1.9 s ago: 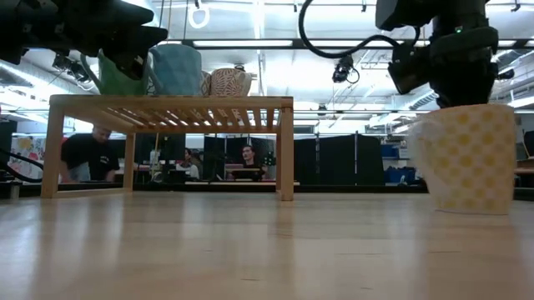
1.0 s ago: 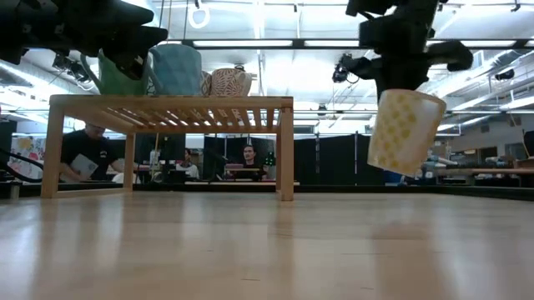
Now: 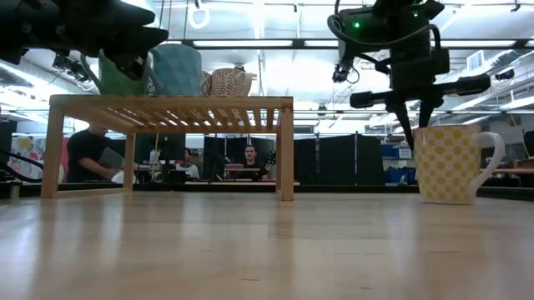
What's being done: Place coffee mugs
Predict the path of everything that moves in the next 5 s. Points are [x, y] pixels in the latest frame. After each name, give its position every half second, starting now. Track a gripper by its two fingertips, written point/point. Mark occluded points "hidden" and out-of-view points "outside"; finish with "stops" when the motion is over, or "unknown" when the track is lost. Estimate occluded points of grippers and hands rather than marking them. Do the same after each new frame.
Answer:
yellow polka-dot mug: [454, 164] [437, 164] [430, 164] stops
robot's right gripper: [419, 149]/[414, 149] [403, 149]/[395, 148] [399, 148]/[388, 148] [402, 148]/[383, 147] [399, 148]/[380, 146] [392, 121]/[376, 118] [402, 63]/[399, 69] [447, 58]/[449, 69] [465, 101]/[474, 107] [464, 126]/[474, 128] [459, 134]/[470, 134]

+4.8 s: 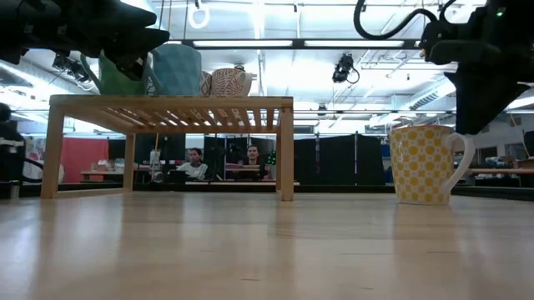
yellow polka-dot mug: [427, 164] [427, 164] [426, 164] [427, 164] [428, 164] [428, 164] [426, 161] [412, 141] [361, 99] [315, 63] [292, 54]
robot's right gripper: [461, 134]/[472, 135] [458, 132]/[471, 133] [453, 134]/[467, 136] [449, 138]/[462, 139] [453, 157]/[467, 155] [455, 159]/[463, 157] [456, 158]/[463, 156] [439, 131]/[444, 129] [385, 90]/[389, 89] [322, 60]/[326, 61] [299, 52]/[303, 55]

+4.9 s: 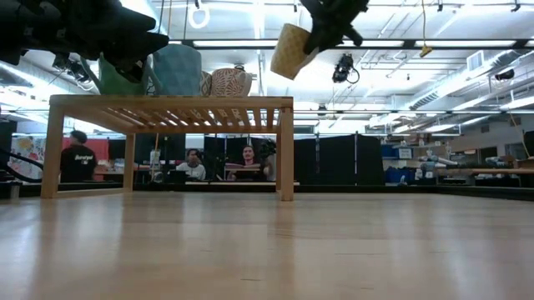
yellow polka-dot mug: [295, 52] [284, 64] [273, 77] [271, 84] [271, 87] stops
robot's right gripper: [304, 53]/[308, 55] [288, 71]/[292, 72] [284, 81]/[287, 82] [286, 87]/[290, 88] [283, 89]/[287, 91] [281, 89]/[286, 90] [279, 87]/[284, 89] [276, 87]/[285, 90] [276, 86]/[285, 90] [276, 70]/[285, 75] [300, 42]/[307, 49]

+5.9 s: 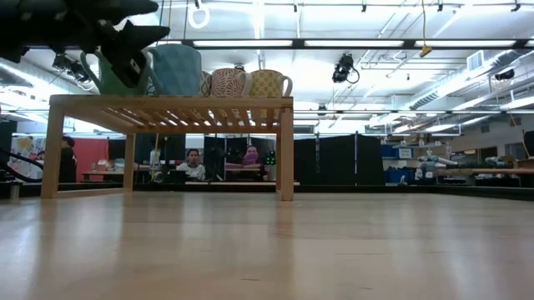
solid yellow faceted mug: hidden hidden hidden hidden hidden hidden hidden hidden [388, 62] [400, 105] [417, 141]
robot's left gripper: [169, 31]/[158, 9] [177, 33]/[169, 11] [176, 34]/[169, 13] [176, 34]/[169, 13] [176, 34]/[169, 13] [176, 34]/[169, 13] [176, 34]/[169, 13] [176, 33]/[169, 13] outside outside [294, 41]/[298, 24]
robot's right gripper: outside outside outside outside outside outside outside outside [369, 39]/[367, 42] [379, 92]/[377, 93] [399, 123]/[396, 124]

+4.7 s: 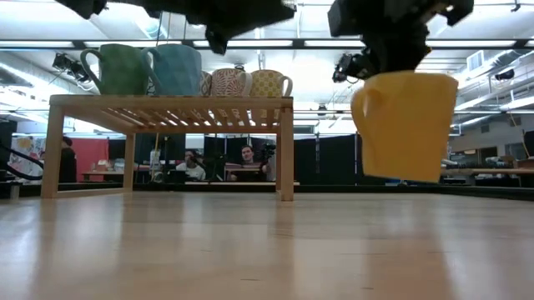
solid yellow faceted mug: [406, 126] [424, 151] [433, 159] [437, 157] [457, 154] [453, 161] stops
robot's left gripper: [292, 12]/outside [293, 43]/[297, 26] stops
robot's right gripper: [386, 105]/[383, 106] [403, 129]/[400, 130] [406, 135]/[402, 137] [398, 131]/[394, 132] [415, 124]/[408, 124] [413, 129]/[401, 128] [409, 130]/[391, 129] [405, 115]/[386, 113] [406, 46]/[387, 50] [479, 46]/[467, 54] [490, 43]/[482, 50]

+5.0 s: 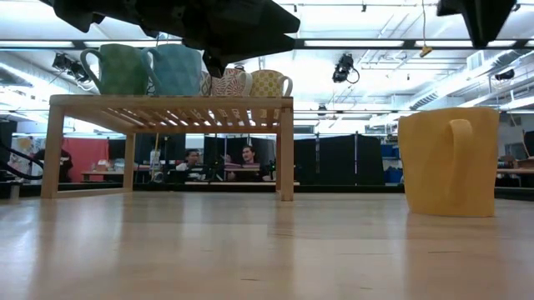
solid yellow faceted mug: [449, 161] [449, 161] [449, 161] [444, 159] [438, 158] [433, 157] [404, 160] [406, 164] stops
robot's right gripper: [490, 43]/[482, 50] [471, 86]/[471, 92] [466, 119]/[468, 124] [468, 126]/[469, 131] [468, 147]/[468, 149] [416, 143]/[415, 144] [385, 147]/[383, 148] [386, 147]/[382, 149] [386, 139]/[376, 142] [384, 79]/[377, 89] [430, 23]/[425, 40]

